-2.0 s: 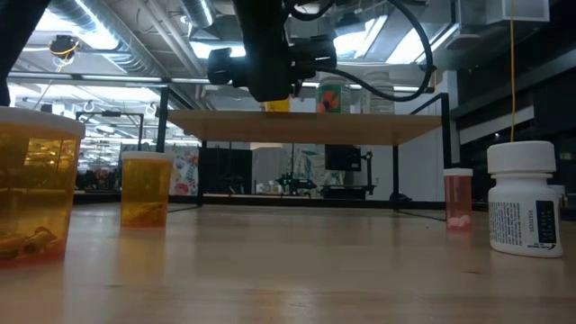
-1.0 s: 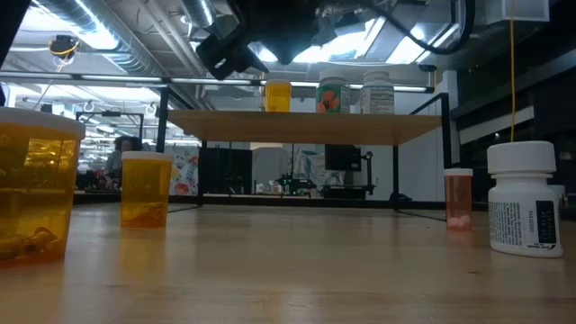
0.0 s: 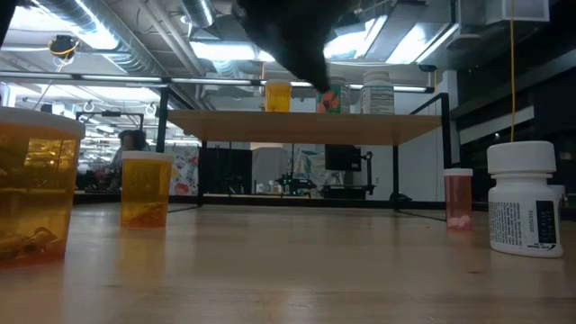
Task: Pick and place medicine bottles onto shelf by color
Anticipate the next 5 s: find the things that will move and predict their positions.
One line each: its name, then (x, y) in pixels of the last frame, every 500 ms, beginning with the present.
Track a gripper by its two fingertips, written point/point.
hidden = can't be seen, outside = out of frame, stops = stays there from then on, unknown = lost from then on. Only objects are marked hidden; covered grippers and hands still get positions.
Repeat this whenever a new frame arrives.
pink pill bottle: (458, 199) (458, 199) (458, 199) (458, 199) (458, 199) (458, 199) (458, 199) (452, 186) (408, 113) (353, 9) hidden
robot's left gripper: (306, 75)/(327, 89) outside outside outside (131, 16)/(129, 9) (141, 48)/(140, 31) (152, 54)/(156, 41) (157, 56)/(162, 46) stops
robot's right gripper: outside outside outside outside/(477, 13) (478, 115)/(480, 124) (442, 166)/(459, 172) (440, 198)/(458, 197) (445, 198)/(454, 198) (386, 94)/(389, 102) (348, 0)/(352, 5) (370, 59)/(375, 61)

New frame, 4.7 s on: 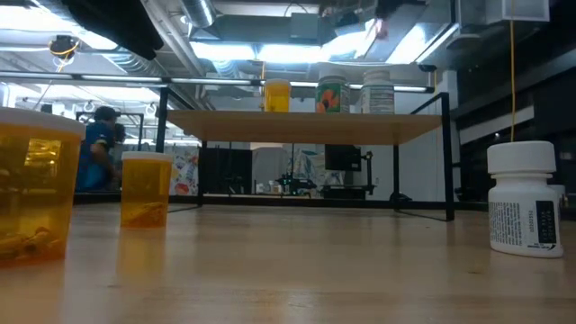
pink pill bottle: (382, 21) hidden hidden hidden hidden hidden hidden (361, 109) stops
robot's left gripper: (157, 56)/(162, 46) (158, 56)/(163, 46) (158, 56)/(163, 46) (158, 56)/(163, 46) (158, 56)/(164, 46) (158, 56)/(163, 46) (158, 56)/(163, 46) (158, 56)/(163, 46) (151, 62)/(153, 51) (56, 89)/(34, 64) outside
robot's right gripper: (377, 20)/(382, 22) (359, 81)/(364, 83) (361, 112)/(366, 114) (355, 109)/(359, 112) (352, 115)/(356, 119) (352, 116)/(359, 120) (351, 116)/(359, 121) (344, 88)/(353, 94) (378, 30)/(386, 44) outside outside

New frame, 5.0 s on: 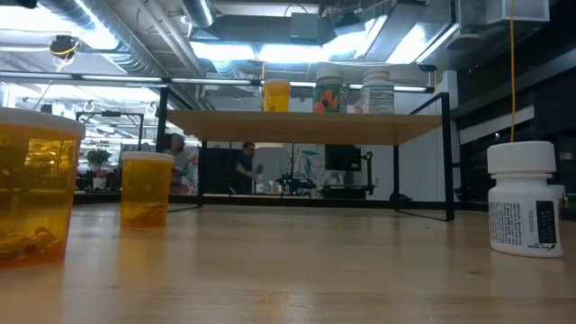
small white bottle: hidden hidden hidden hidden hidden (157, 67) (215, 84) (209, 102) (211, 104) stops
robot's left gripper: outside outside outside outside outside (193, 40)/(194, 36) (212, 93)/(215, 90) (203, 109)/(206, 105) (206, 108)/(207, 106) (206, 108)/(208, 106) (231, 105)/(234, 104)
robot's right gripper: outside outside/(448, 5) outside outside outside outside stops

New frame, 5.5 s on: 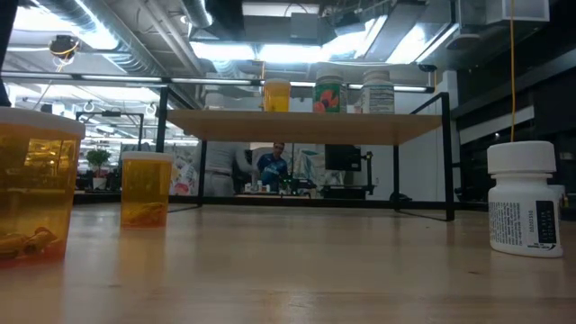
white bottle with black label: (524, 199) (524, 199) (524, 199) (524, 199) (524, 199) (484, 148) (384, 60) (330, 52) (329, 74) (328, 95) (328, 95)
robot's left gripper: (239, 40)/(243, 32) outside outside outside outside outside outside stops
robot's right gripper: outside outside/(548, 69) (541, 43)/(483, 81) (545, 117)/(470, 143) (556, 191)/(477, 195) (528, 179)/(487, 185) (348, 20)/(342, 21) (329, 62)/(331, 68) (333, 86)/(335, 92) (322, 84)/(327, 95) outside/(302, 18)

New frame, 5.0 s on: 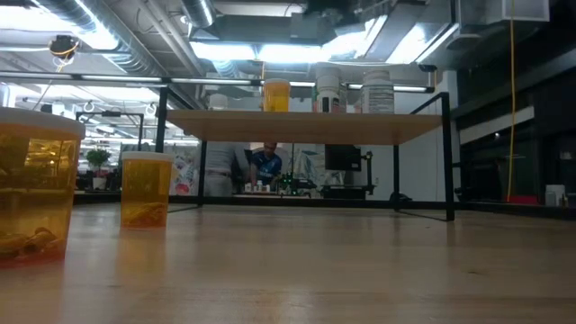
amber pill bottle: (146, 190) (146, 190) (146, 190) (146, 190) (146, 190) (189, 193) (212, 202) (211, 202) (227, 202) (244, 202) (256, 190)
robot's left gripper: outside outside (101, 23)/(83, 8) (160, 102)/(150, 90) (173, 126)/(138, 128) (173, 160)/(139, 166) (189, 150)/(152, 158) (222, 168)/(186, 184) (245, 175)/(209, 196) (262, 185)/(229, 204) (255, 198)/(221, 216)
robot's right gripper: outside/(302, 18) outside (210, 32)/(226, 70) outside outside outside outside outside outside stops

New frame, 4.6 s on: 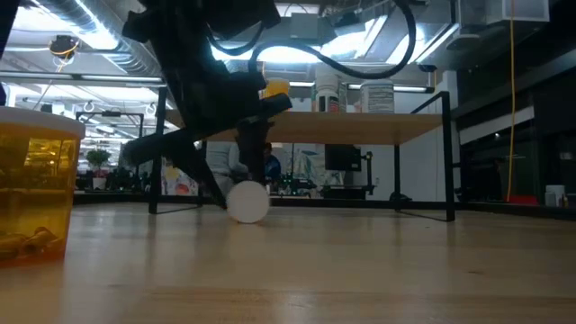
amber pill bottle: (248, 202) (258, 186) (268, 171) (276, 159) hidden hidden (189, 9) (206, 47) (217, 84) (222, 89) (227, 94)
robot's left gripper: (260, 188)/(227, 207) (253, 199)/(220, 216) (261, 190)/(239, 205) (308, 132)/(297, 142) (310, 9)/(308, 5) outside (196, 12)/(209, 7) (207, 42)/(225, 37) (215, 74)/(234, 73) (221, 88)/(241, 87) (224, 100)/(250, 98)

